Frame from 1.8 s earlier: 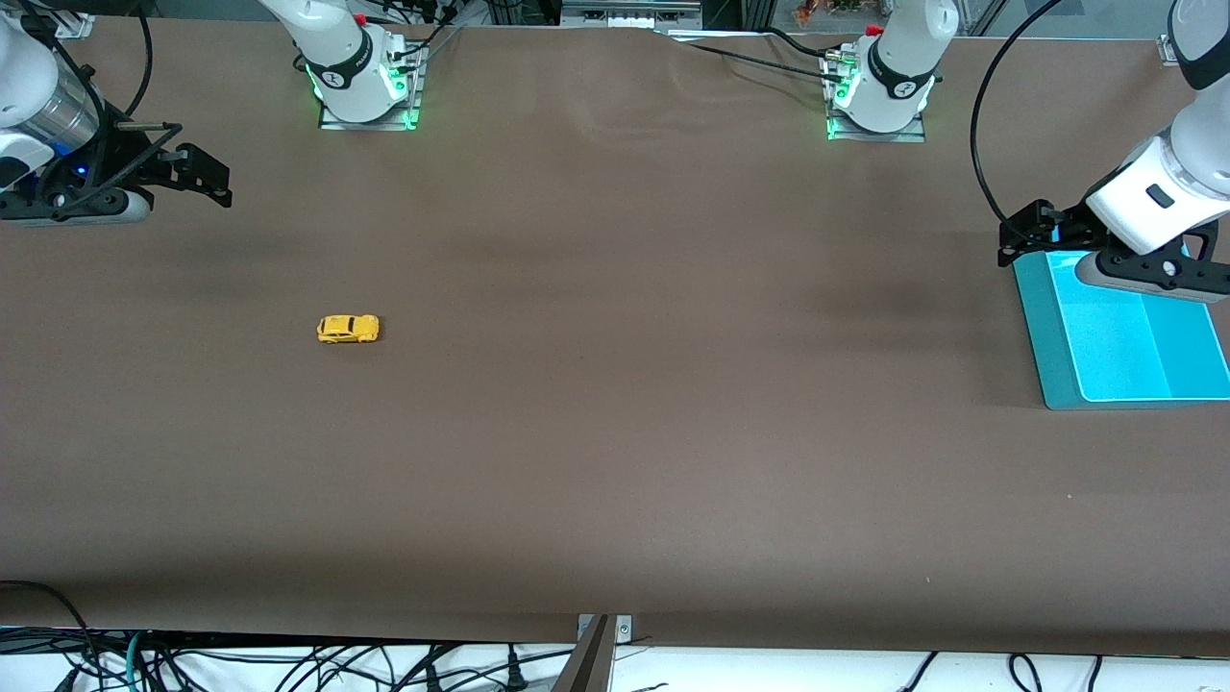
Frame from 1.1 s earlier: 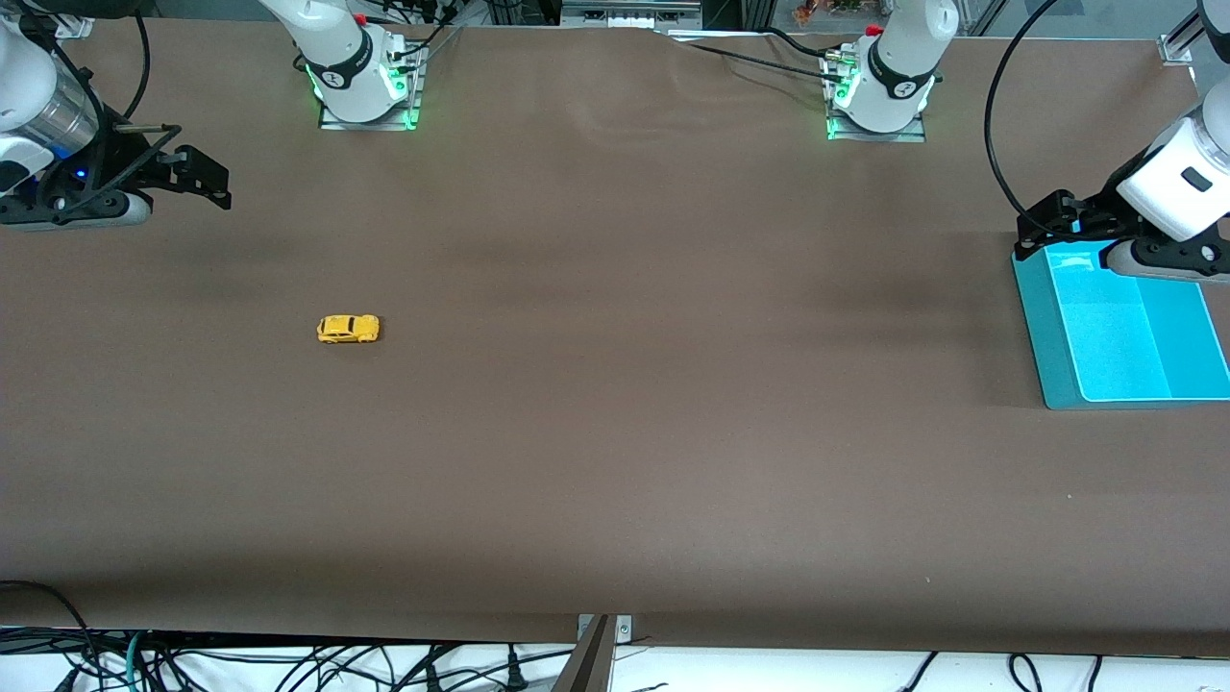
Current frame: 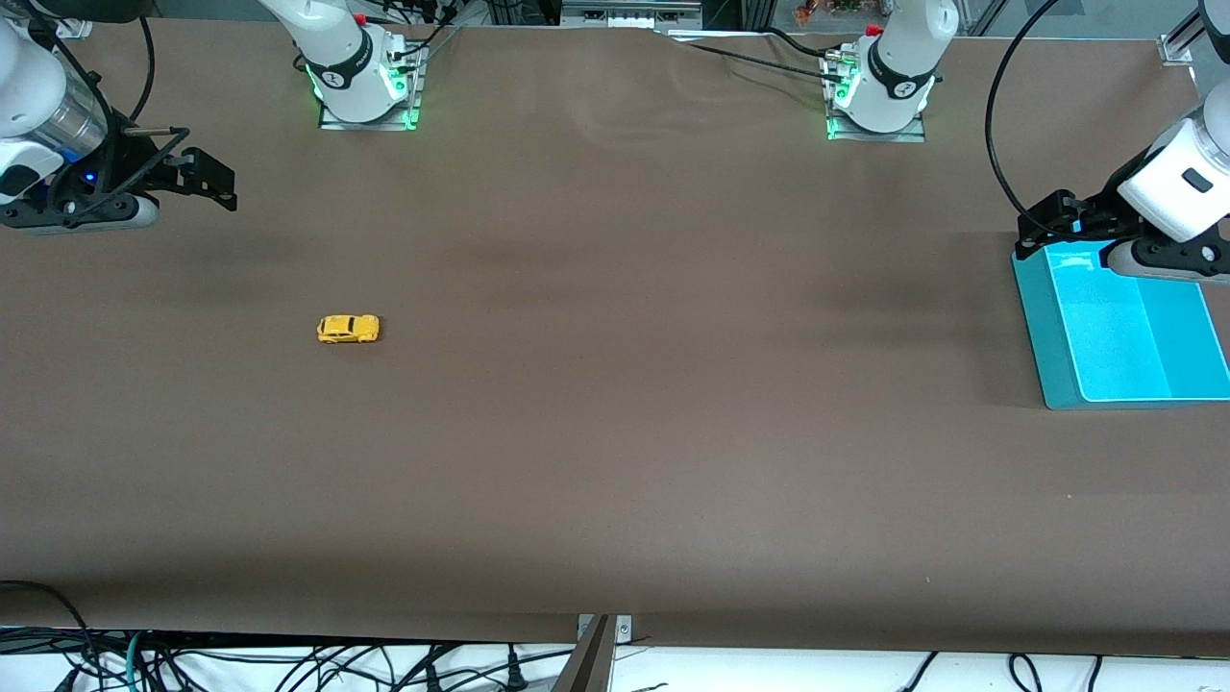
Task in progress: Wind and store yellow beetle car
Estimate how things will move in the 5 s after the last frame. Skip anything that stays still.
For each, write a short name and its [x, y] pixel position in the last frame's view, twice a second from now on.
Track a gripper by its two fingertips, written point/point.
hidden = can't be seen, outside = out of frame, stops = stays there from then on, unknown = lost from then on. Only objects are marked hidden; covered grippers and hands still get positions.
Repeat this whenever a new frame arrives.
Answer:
yellow beetle toy car: [348, 329] [348, 329] [348, 329] [348, 329] [348, 329] [348, 329] [348, 329] [349, 328] [355, 329] [349, 332] [306, 332]
robot's right gripper: [159, 209]/[230, 204] [161, 212]/[232, 207] [177, 226]/[246, 220] [225, 256]/[287, 244] [285, 290]/[335, 262] [325, 319]/[351, 275] [335, 338]/[346, 292] [335, 335]/[341, 308] [341, 335]/[344, 314] [351, 342]/[353, 321] [328, 345]/[329, 324]

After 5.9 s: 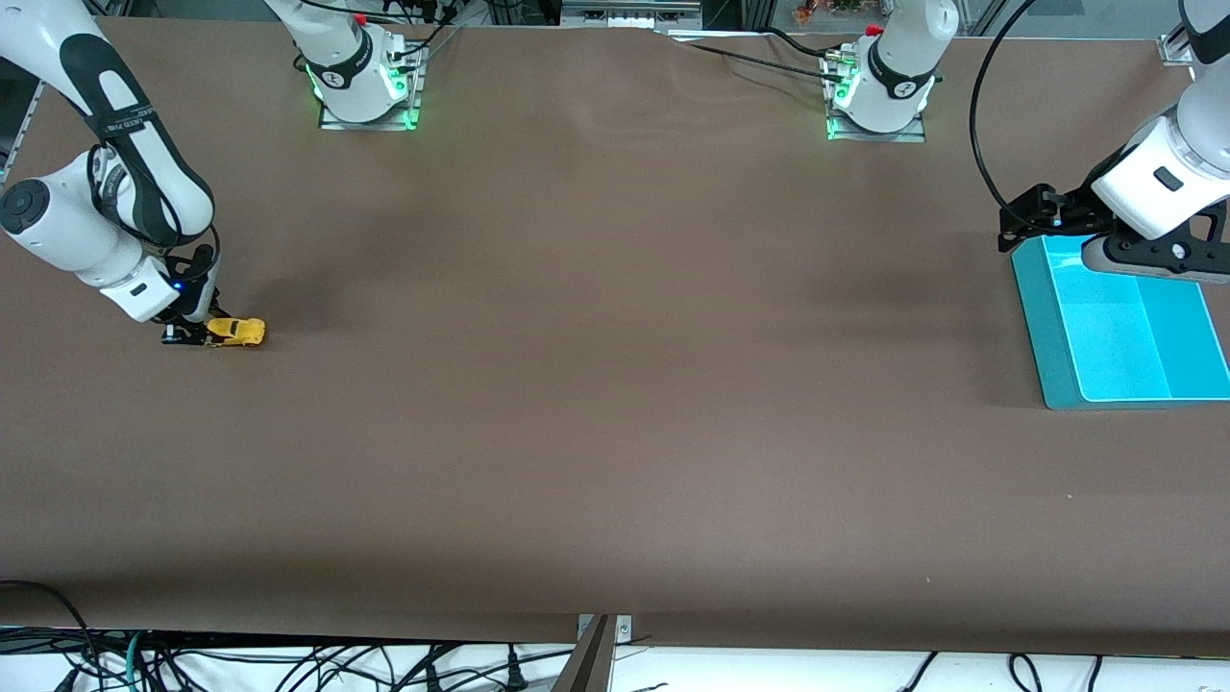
yellow beetle toy car: [234, 331] [303, 331] [436, 334] [696, 345] [914, 350] [997, 350] [997, 350] [997, 350] [997, 350] hidden [997, 350]
robot's left gripper: [1005, 243]/[1080, 252] [1004, 243]/[1079, 252] [1004, 243]/[1079, 252] [1004, 243]/[1080, 252] [1005, 243]/[1080, 252] [1008, 244]/[1084, 252] [982, 253]/[1052, 261] [954, 275]/[1017, 293] [920, 297]/[971, 330] [964, 320]/[994, 366] [975, 328]/[992, 378]
robot's right gripper: [218, 339]/[223, 319] [242, 344]/[248, 306] [246, 374]/[254, 322] [199, 350]/[231, 295] [161, 307]/[224, 270] [151, 282]/[222, 269] [157, 257]/[227, 250] [148, 248]/[218, 242] [125, 249]/[200, 243] stops

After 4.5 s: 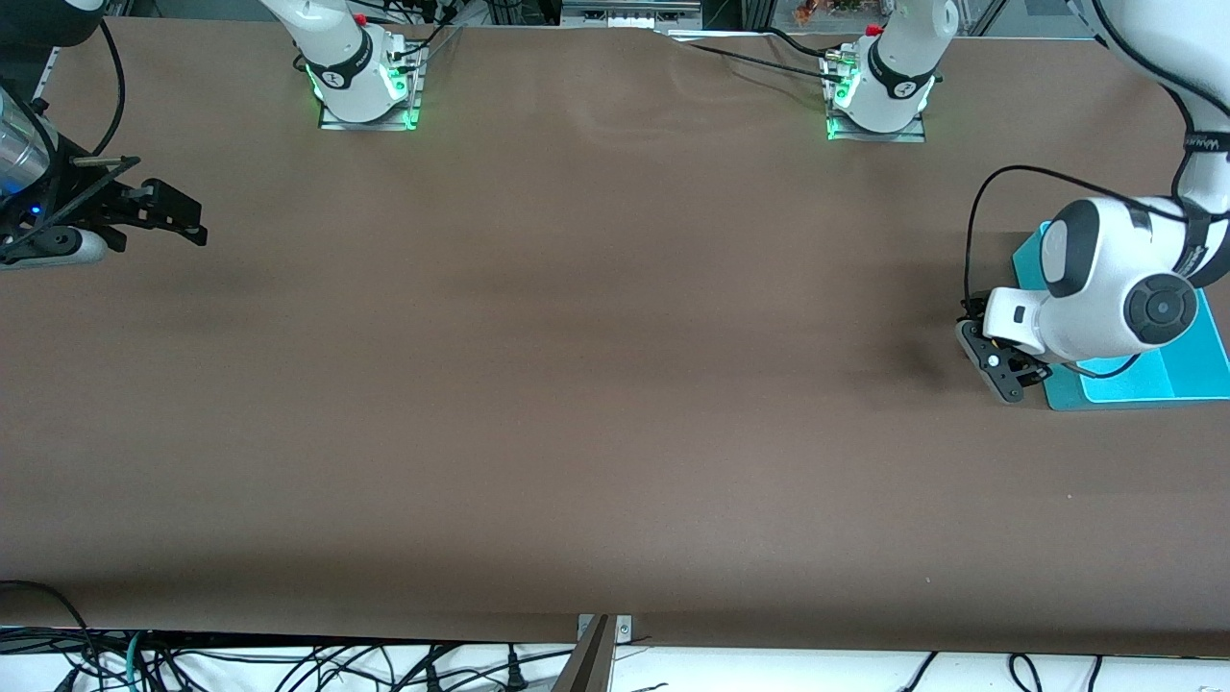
yellow beetle toy car: hidden [997, 350] [997, 350] [997, 350] [998, 351] [999, 354] [994, 354] [1047, 340] [1110, 323] [1123, 316] [1093, 316]
robot's left gripper: [964, 320]/[994, 366] [975, 328]/[992, 378] [980, 330]/[990, 378] [997, 325]/[1004, 374] [999, 325]/[1005, 372] [997, 342]/[1000, 366] [994, 345]/[998, 368] [1030, 328]/[1034, 355] [1132, 298]/[1134, 325] [1120, 309]/[1123, 333] [1111, 303]/[1117, 344]

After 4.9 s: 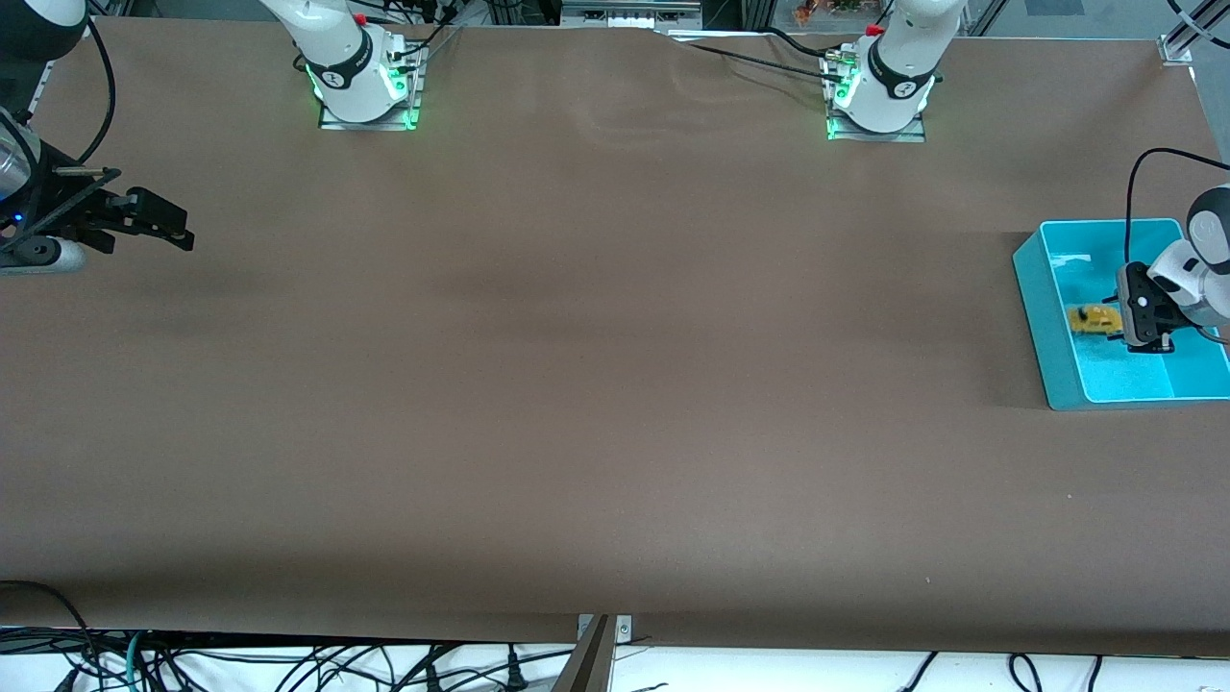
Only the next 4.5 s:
robot's left gripper: [1107, 305]/[1112, 338] [1147, 304]/[1155, 357] [1154, 290]/[1175, 351] [1094, 279]/[1136, 338] [1040, 260]/[1102, 307] [1021, 275]/[1096, 294] [1035, 251]/[1109, 267] [1032, 250]/[1106, 267] [1012, 247]/[1086, 267] [1009, 247]/[1083, 267]

